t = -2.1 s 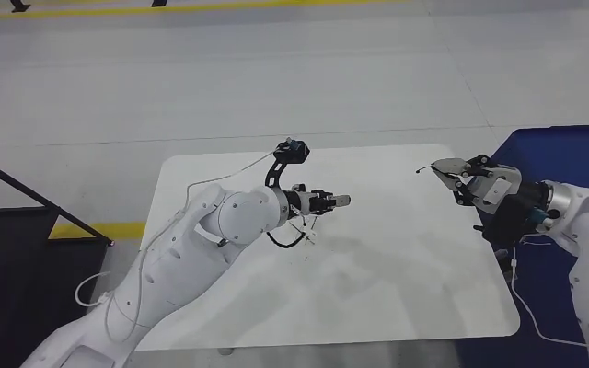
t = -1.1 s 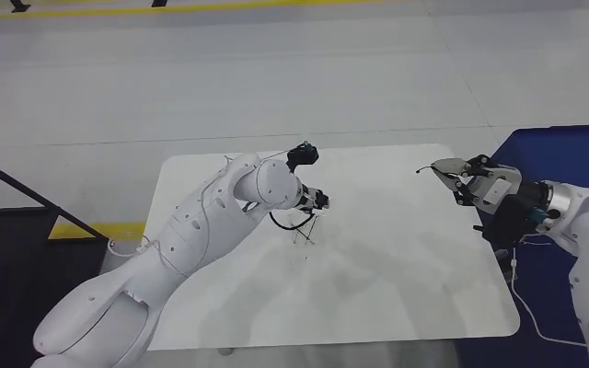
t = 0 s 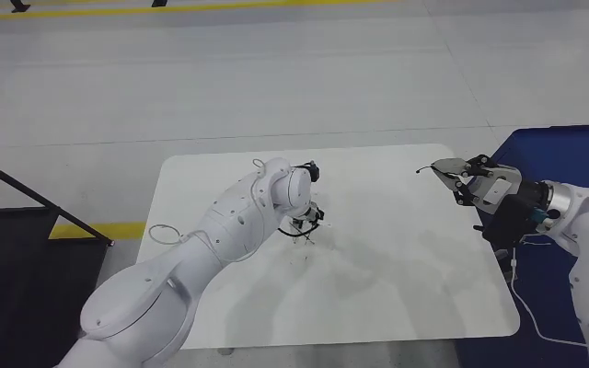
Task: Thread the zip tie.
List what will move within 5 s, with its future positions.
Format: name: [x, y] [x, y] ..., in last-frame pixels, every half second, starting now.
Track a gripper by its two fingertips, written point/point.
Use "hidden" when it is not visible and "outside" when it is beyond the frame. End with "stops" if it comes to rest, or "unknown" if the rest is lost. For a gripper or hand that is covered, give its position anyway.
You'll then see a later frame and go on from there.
robot's left gripper: [302, 219]/[322, 222] [302, 222]/[320, 225] [308, 220]/[323, 223] [315, 216]/[328, 220] [316, 213]/[329, 218] [322, 214]/[322, 214] [329, 200]/[330, 200] [317, 214]/[326, 216] [319, 213]/[326, 215] stops

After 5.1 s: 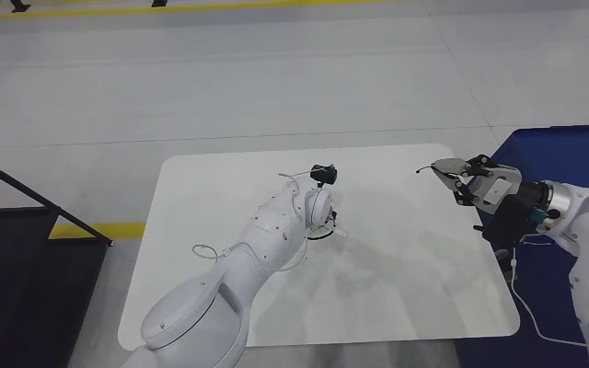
black zip tie: [316, 223] [316, 223] [316, 223] [323, 215] [337, 203] [345, 198] [347, 198] [348, 198] [348, 198] [348, 198] [349, 192]
robot's left gripper: [321, 213]/[327, 215] [320, 214]/[326, 216] [322, 216]/[322, 216] [327, 209]/[327, 209] [331, 198]/[331, 198] [350, 193]/[351, 193] [350, 193]/[351, 193] [350, 193]/[351, 193] [350, 193]/[351, 193] [350, 193]/[351, 193] [350, 188]/[350, 188]

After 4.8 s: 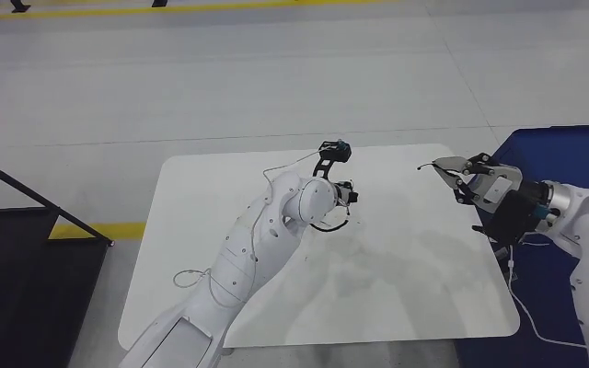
black zip tie: [348, 199] [350, 182] [370, 171] [383, 169] [391, 171] [392, 168] [393, 170] [403, 181] stops
black zip tie: [438, 167] [427, 185] [413, 207] [411, 216] [422, 214] [438, 207] [433, 206] [430, 208] stops
robot's left gripper: [352, 193]/[352, 193] [352, 169]/[352, 169] [373, 166]/[374, 166] [386, 163]/[387, 163] [394, 164]/[394, 164] [393, 161]/[393, 161] [394, 164]/[394, 164] [403, 175]/[403, 175] stops
robot's right gripper: [429, 165]/[429, 165] [414, 187]/[414, 186] [401, 208]/[402, 207] [398, 221]/[398, 220] [404, 218]/[404, 218] [426, 206]/[426, 205] [415, 206]/[415, 205] [416, 208]/[416, 208] [414, 211]/[415, 211] stops

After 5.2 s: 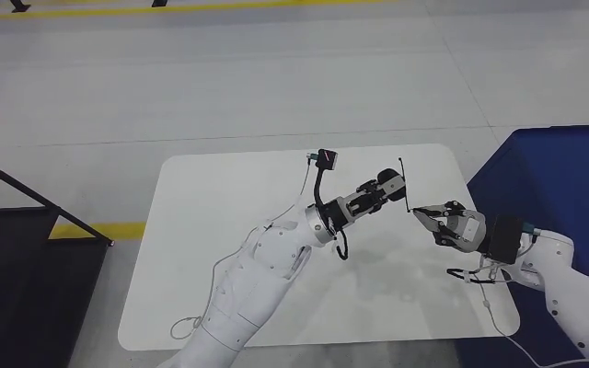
robot's left gripper: [406, 178]/[406, 178] [404, 185]/[404, 185] [404, 186]/[404, 186] [396, 182]/[396, 182] [391, 174]/[391, 174] [399, 179]/[399, 179] stops

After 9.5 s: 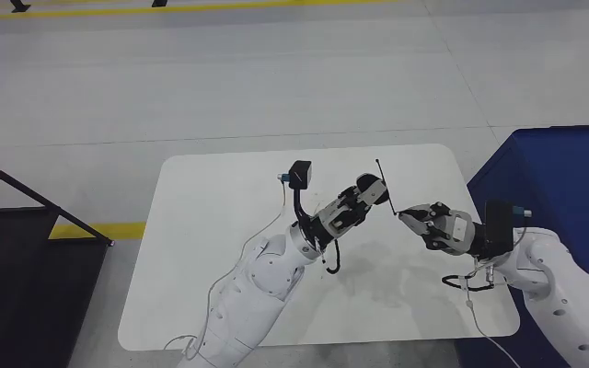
black zip tie: [386, 187] [386, 188] [387, 190] [387, 190] [387, 190] [386, 192] [387, 200] [385, 205] [385, 210] [388, 214] [390, 217]
black zip tie: [413, 214] [413, 214] [412, 214] [411, 215] [410, 215] [408, 217] stops
robot's left gripper: [386, 181]/[386, 181] [386, 184]/[387, 184] [386, 184]/[387, 184] [386, 184]/[387, 184] [386, 184]/[387, 184] [387, 189]/[387, 189] [388, 195]/[388, 195] [386, 199]/[386, 200] [382, 203]/[383, 203] [389, 209]/[389, 209] [390, 210]/[390, 211]
robot's right gripper: [398, 215]/[398, 215] [397, 215]/[397, 214] [397, 215]/[397, 214] [397, 215]/[397, 214] [394, 216]/[395, 215] [392, 218]/[392, 217] [390, 221]/[390, 221] [389, 222]/[389, 221] [384, 226]/[384, 226] [387, 226]/[386, 226] [389, 225]/[389, 225]

